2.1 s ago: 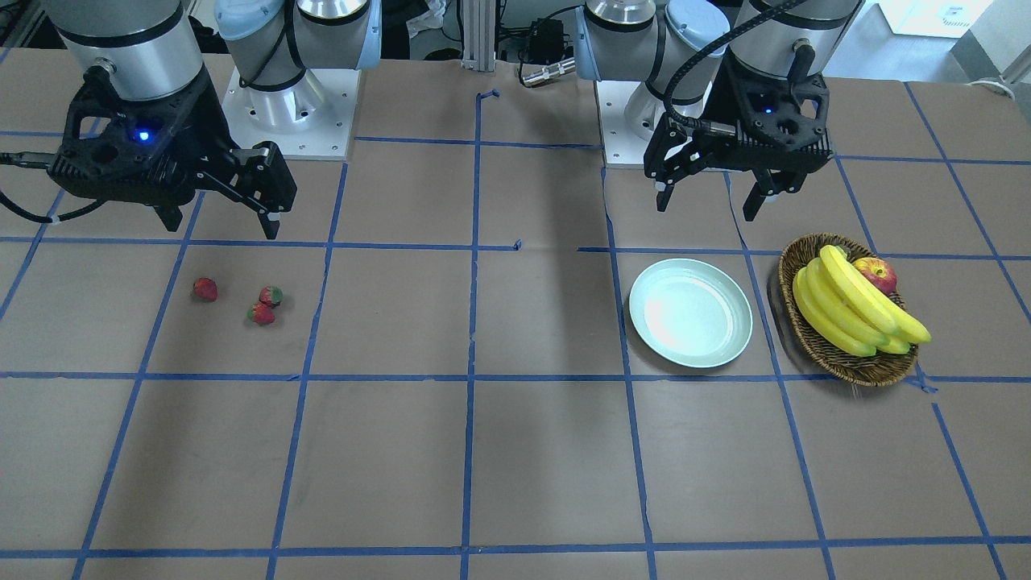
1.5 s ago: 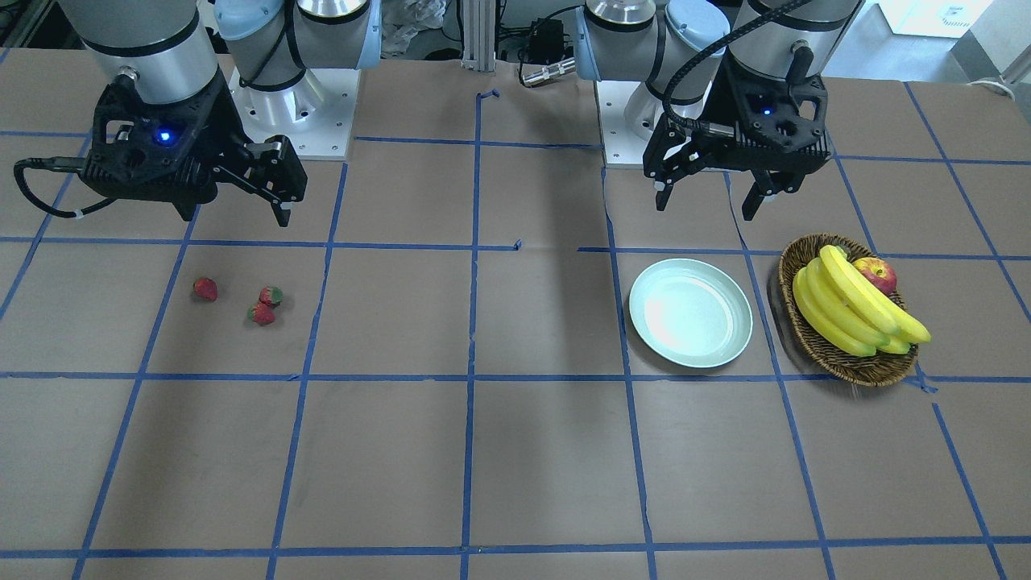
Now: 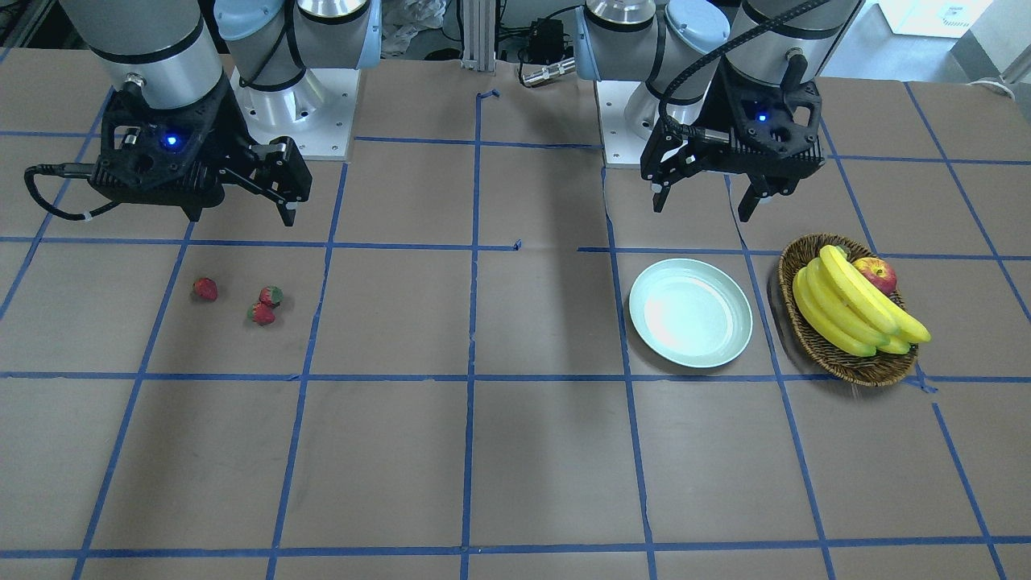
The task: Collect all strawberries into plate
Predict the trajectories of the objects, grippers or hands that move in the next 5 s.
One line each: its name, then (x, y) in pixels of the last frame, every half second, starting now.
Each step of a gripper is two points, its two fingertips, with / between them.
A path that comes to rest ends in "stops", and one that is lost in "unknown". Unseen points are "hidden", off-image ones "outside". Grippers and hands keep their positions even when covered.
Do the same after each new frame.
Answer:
red strawberry: (205, 288) (205, 288) (205, 288) (205, 288) (205, 288) (205, 288) (205, 288) (205, 288) (201, 292) (194, 299) (186, 307)
robot's right gripper: (287, 220)/(201, 215) (246, 245)/(165, 235) (185, 256)/(111, 248) (178, 254)/(104, 256) (204, 257)/(137, 263) (211, 254)/(150, 264) (219, 286)/(161, 296) (227, 293)/(170, 302) (228, 294)/(178, 299) (217, 297)/(198, 299) (193, 303)/(172, 305)

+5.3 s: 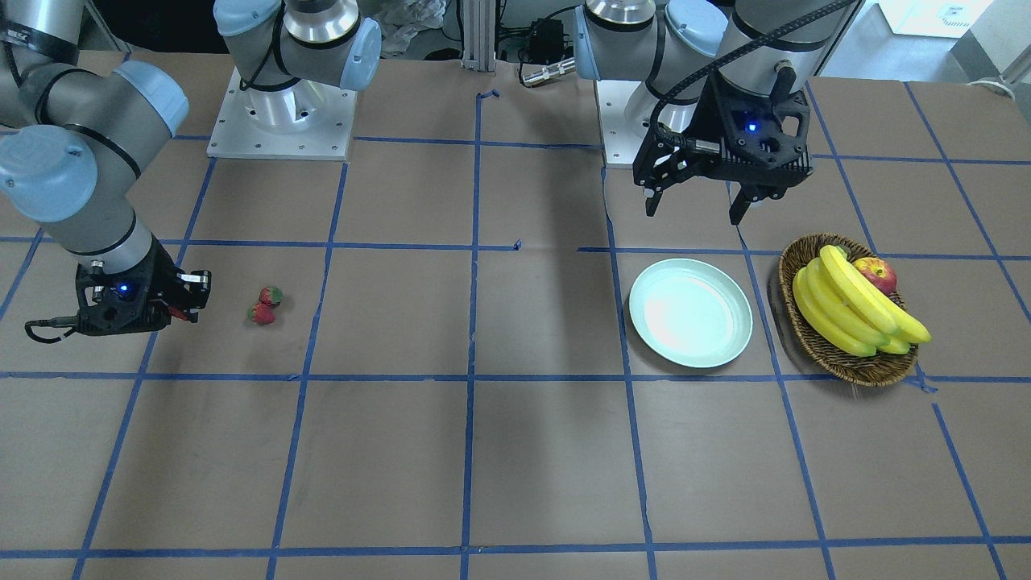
red strawberry: (182, 311) hidden hidden hidden hidden hidden (525, 325) stops
robot's right gripper: (194, 316)/(172, 318) (272, 327)/(250, 328) (398, 327)/(377, 327) (515, 327)/(496, 328) (536, 323)/(516, 325) (549, 321)/(496, 325) (474, 335)/(414, 337) (342, 344)/(277, 344) (274, 331)/(214, 323) (287, 316)/(232, 309) (276, 316)/(249, 313)

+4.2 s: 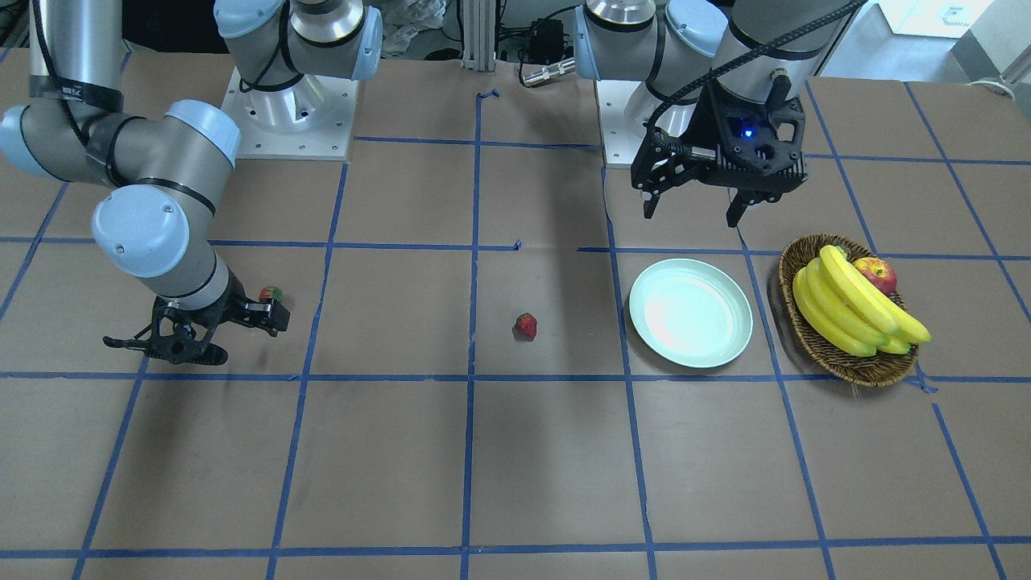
red strawberry: hidden hidden hidden (294, 327) (378, 327) (435, 327) (469, 328) (501, 329) stops
robot's right gripper: (280, 323)/(223, 315) (287, 315)/(235, 309) (272, 318)/(249, 315) (289, 339)/(264, 339) (397, 333)/(373, 334) (500, 327)/(478, 327) (511, 326)/(488, 326) (518, 328)/(465, 328) (429, 334)/(368, 336) (323, 311)/(261, 320) (300, 300)/(244, 307)

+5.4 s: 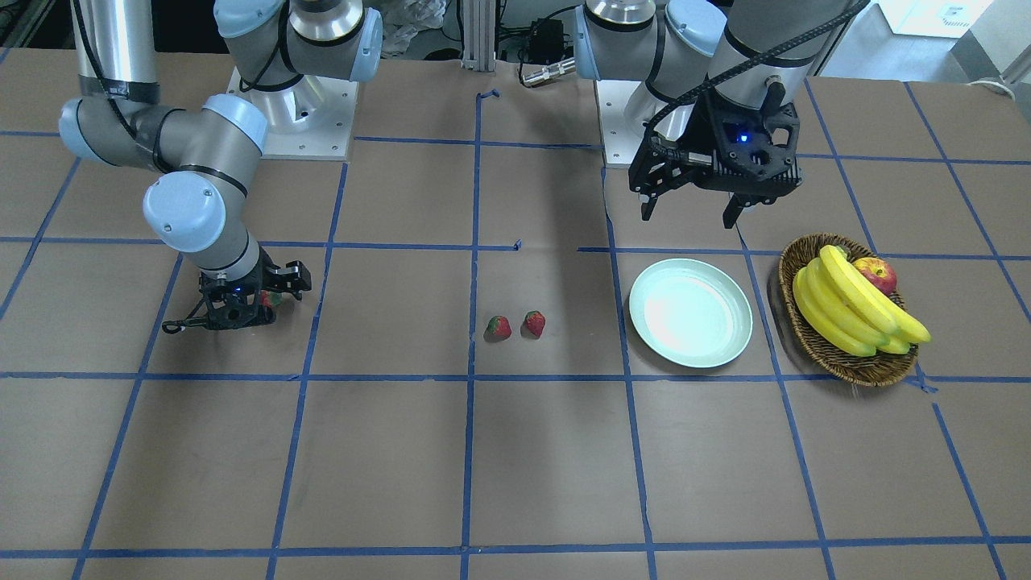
robot's right gripper: (300, 295)/(247, 301) (278, 297)/(257, 299) (269, 304)/(263, 304) (258, 309)/(249, 310) (263, 316)/(205, 326) (260, 316)/(202, 329) (250, 315)/(205, 327) (248, 316)/(206, 327) (240, 322)/(215, 329) (234, 329)/(215, 334) (292, 340)/(273, 342)

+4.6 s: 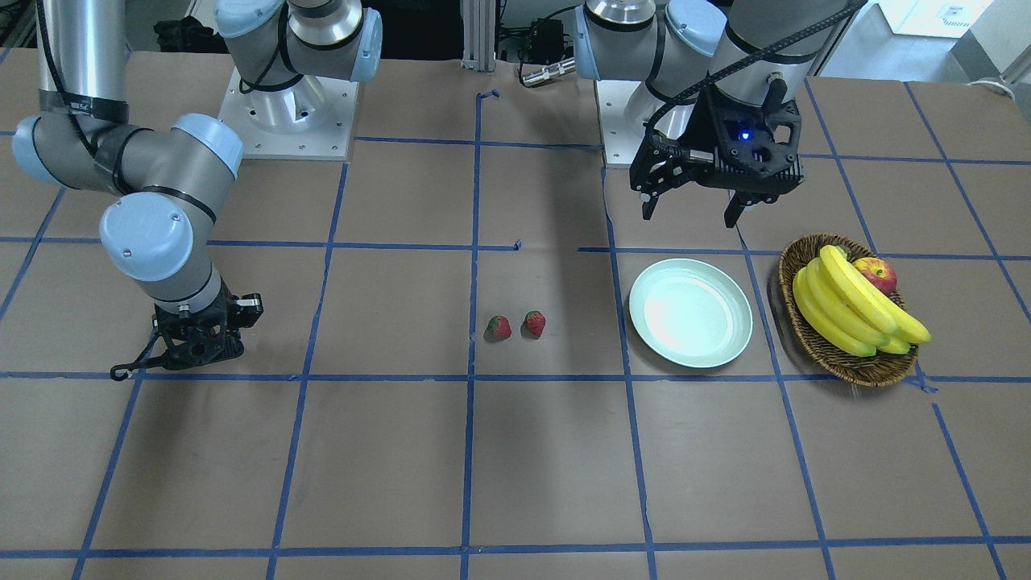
robot's left gripper: (726, 221)/(651, 214) (726, 221)/(652, 214) (726, 221)/(651, 213) (726, 221)/(651, 213) (726, 221)/(651, 213) (721, 228)/(648, 220) (706, 229)/(634, 220) (699, 231)/(628, 224) (679, 242)/(608, 237) (618, 270)/(552, 269) (601, 284)/(539, 288)
robot's right gripper: (237, 333)/(217, 337) (314, 339)/(294, 341) (438, 304)/(421, 303) (512, 279)/(496, 278) (524, 286)/(499, 285) (484, 275)/(424, 275) (359, 236)/(281, 232) (241, 216)/(150, 211) (237, 191)/(147, 185) (247, 181)/(160, 175) (256, 175)/(172, 169)

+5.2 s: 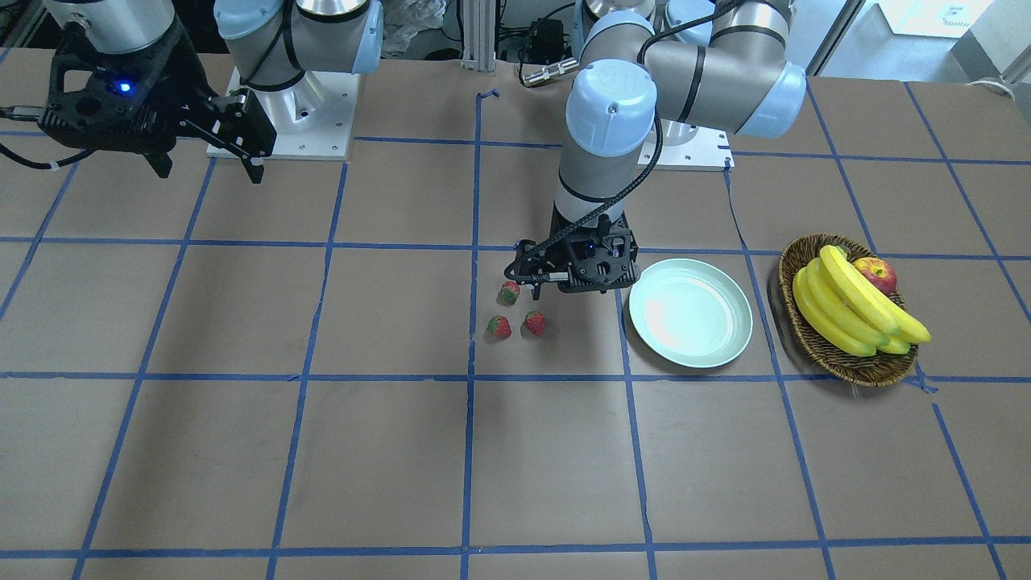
red strawberry: (533, 324) hidden hidden hidden hidden hidden hidden (685, 308) hidden (673, 279) (673, 279)
robot's left gripper: (597, 288)/(537, 296) (578, 316)/(524, 327) (567, 322)/(518, 324) (548, 322)/(527, 322) (561, 324)/(541, 324) (635, 319)/(614, 318) (693, 309)/(674, 307) (686, 314)/(644, 311) (593, 318)/(550, 317) (527, 324)/(487, 326) (510, 328)/(474, 330)

